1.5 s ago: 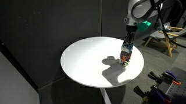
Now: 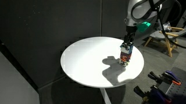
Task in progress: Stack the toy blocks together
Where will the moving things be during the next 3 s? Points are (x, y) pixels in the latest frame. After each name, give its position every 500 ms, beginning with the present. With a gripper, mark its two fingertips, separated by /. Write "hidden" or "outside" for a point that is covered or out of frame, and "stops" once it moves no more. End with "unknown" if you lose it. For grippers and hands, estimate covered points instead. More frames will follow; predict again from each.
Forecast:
gripper: (131, 42)/(127, 46) (131, 42)/(127, 46) (132, 40)/(127, 44) (134, 40)/(128, 43) (136, 40)/(130, 43) (139, 39)/(133, 43) (141, 39)/(135, 43)

